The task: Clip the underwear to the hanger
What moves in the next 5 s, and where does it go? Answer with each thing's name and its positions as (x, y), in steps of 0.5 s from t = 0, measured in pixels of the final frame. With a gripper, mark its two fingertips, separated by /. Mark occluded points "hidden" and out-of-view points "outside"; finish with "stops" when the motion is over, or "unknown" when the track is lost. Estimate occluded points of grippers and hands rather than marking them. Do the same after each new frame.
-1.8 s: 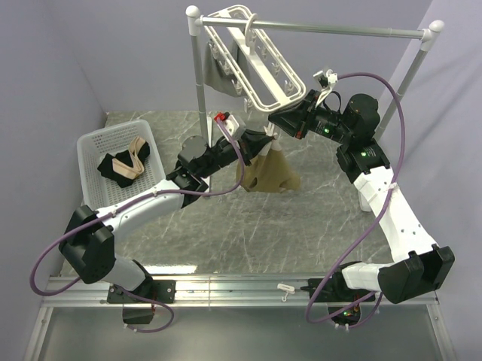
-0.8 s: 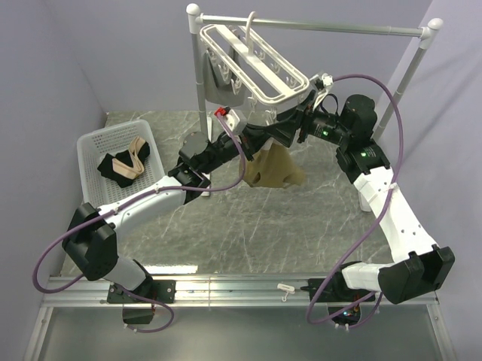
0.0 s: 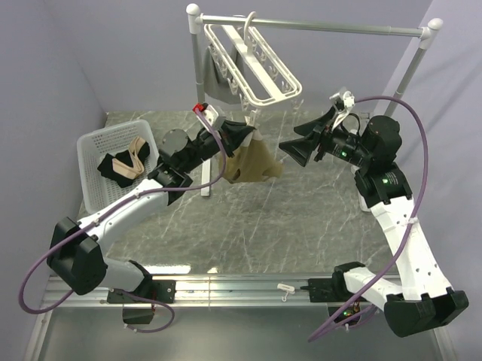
olive underwear with cream waistband: (251, 160) (237, 167) (242, 159) (250, 154) (250, 159) (253, 159) (256, 156) (253, 154) (251, 155) (252, 158) (256, 160)
grey underwear: (224, 73) (249, 60) (241, 62) (232, 66) (220, 68) (217, 70) (225, 67) (224, 70) stops
robot's left gripper: (253, 125)/(253, 125) (239, 128)/(241, 131) (226, 142)/(230, 157) (214, 147)/(219, 161) (223, 155)/(229, 169) (231, 158)/(242, 174) (240, 150)/(251, 160) (246, 145)/(252, 151) (248, 147)/(249, 149) (250, 151)/(251, 152) (250, 152)/(251, 153)
robot's right gripper: (280, 143)/(294, 128) (281, 148)/(295, 135) (278, 155)/(289, 147) (273, 151)/(281, 150) (260, 156)/(266, 154) (251, 164)/(256, 162) (262, 164)/(267, 159) (273, 170)/(281, 164) (276, 166)/(285, 166) (269, 158)/(273, 163) (268, 158)/(268, 158)

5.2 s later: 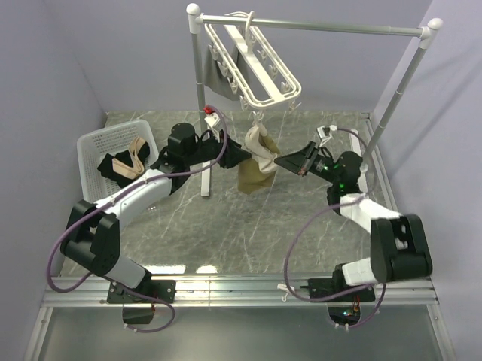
olive underwear with cream waistband: (258, 160) (264, 173) (269, 166) (276, 168) (274, 163) (273, 157) (265, 159) (262, 163) (265, 166) (265, 162) (270, 162)
grey underwear: (225, 71) (224, 72) (221, 72) (220, 72) (211, 77) (210, 75) (213, 72) (218, 70) stops
robot's left gripper: (246, 149)/(250, 155) (235, 166)/(242, 173) (240, 181)/(248, 188) (254, 171)/(259, 174) (277, 178)/(279, 180) (277, 173)/(283, 177) (255, 163)/(262, 169) (238, 161)/(246, 167) (243, 161)/(250, 175) (260, 157)/(268, 175) (263, 154)/(271, 173)
robot's right gripper: (275, 159)/(275, 159) (286, 179)/(286, 179) (290, 184)/(290, 184) (290, 187)/(290, 187) (273, 196)/(273, 196) (270, 194)/(272, 191) (272, 191)/(278, 184) (271, 188)/(279, 180) (289, 162)/(301, 155) (297, 123)/(311, 117) (299, 106)/(313, 101)

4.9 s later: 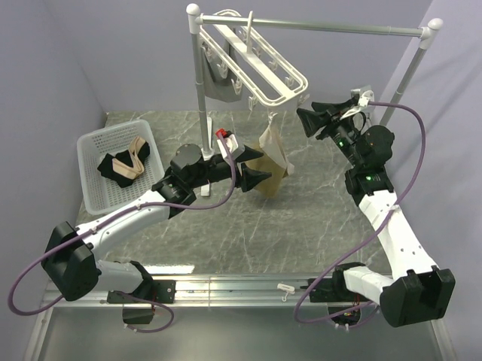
olive underwear with cream waistband: (270, 162) (270, 160) (276, 156) (272, 158) (268, 160) (264, 161) (261, 159) (253, 159) (245, 158) (243, 153) (249, 159)
white plastic clip hanger: (252, 60) (252, 59) (252, 59) (253, 62) (253, 62) (254, 61) (258, 59) (265, 55) (262, 49) (276, 48) (283, 51)
grey underwear: (221, 72) (212, 73) (212, 74) (218, 74) (223, 73) (226, 71) (240, 67) (259, 58) (252, 52) (286, 55) (285, 57)
robot's left gripper: (263, 154)/(271, 173) (263, 153)/(271, 172) (263, 152)/(271, 170) (265, 148)/(274, 167) (277, 131)/(288, 144) (281, 124)/(296, 135) (282, 111)/(295, 120) (291, 114)/(294, 117) (284, 115)/(287, 118) (287, 120)/(289, 123) (289, 122)/(291, 124)
robot's right gripper: (299, 108)/(312, 102) (306, 92)/(317, 89) (309, 88)/(310, 88) (309, 93)/(309, 93) (302, 103)/(302, 103) (298, 105)/(298, 105) (298, 106)/(298, 106) (297, 107)/(297, 107) (300, 110)/(309, 106) (287, 114)/(293, 108) (287, 110)/(289, 108)

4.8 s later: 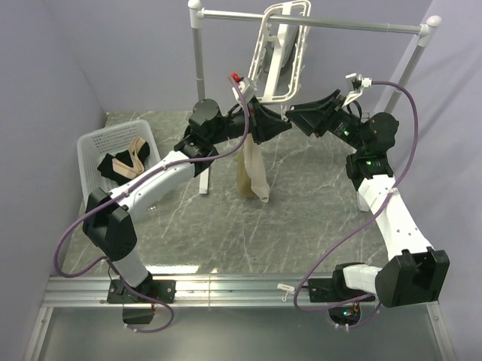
olive underwear with cream waistband: (252, 162) (245, 154) (243, 159) (244, 155) (245, 156) (245, 155) (244, 153) (244, 157) (245, 153) (241, 155) (245, 151)
white plastic clip hanger: (280, 52) (288, 50) (286, 54) (286, 56) (287, 56) (288, 57) (289, 57) (291, 56) stops
grey underwear: (280, 60) (294, 51) (293, 57) (296, 60) (300, 64) (303, 67) (306, 67) (307, 66) (311, 68) stops
robot's left gripper: (289, 121)/(291, 124) (284, 115)/(292, 125) (281, 116)/(294, 128) (281, 112)/(289, 119) (284, 115)/(287, 118) (285, 115)/(288, 118) (287, 117)/(289, 119) (290, 121)/(292, 124) (286, 116)/(292, 122) stops

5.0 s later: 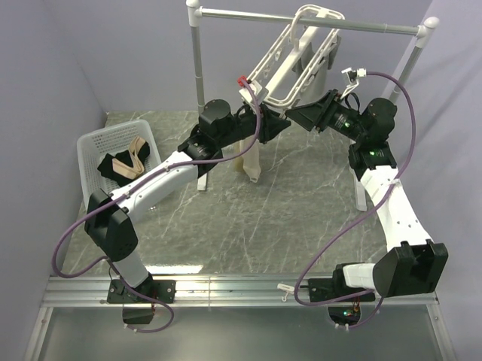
robot's left gripper: (287, 119)/(290, 122) (288, 120)/(291, 123) (288, 121)/(291, 124) (274, 125)/(283, 136) (246, 157)/(247, 181) (243, 176)/(233, 195) (244, 164)/(234, 178) (249, 155)/(240, 166) (250, 157)/(241, 168) (245, 150)/(236, 161) (251, 151)/(242, 163)
robot's right gripper: (286, 110)/(292, 109) (286, 109)/(290, 108) (285, 108)/(288, 108) (286, 108)/(286, 108) (285, 109)/(285, 109) stops

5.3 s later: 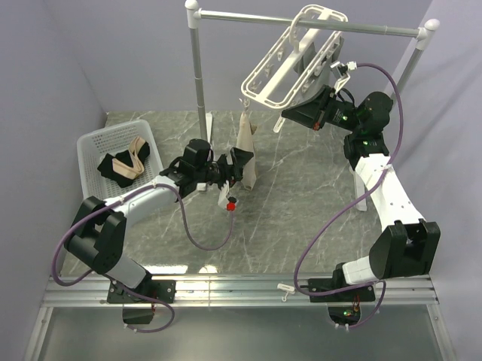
olive underwear with cream waistband: (246, 153) (245, 152) (249, 150) (251, 149) (251, 151) (250, 151) (249, 156) (250, 163) (254, 162) stops
robot's left gripper: (253, 156)/(244, 168) (259, 160)/(249, 172) (268, 161)/(259, 170) (263, 158)/(262, 159) (264, 167)/(253, 175) (259, 170)/(252, 174) (267, 161)/(267, 161) (270, 158)/(270, 158) (266, 146)/(266, 146) (264, 137)/(264, 137) (265, 127)/(265, 127)

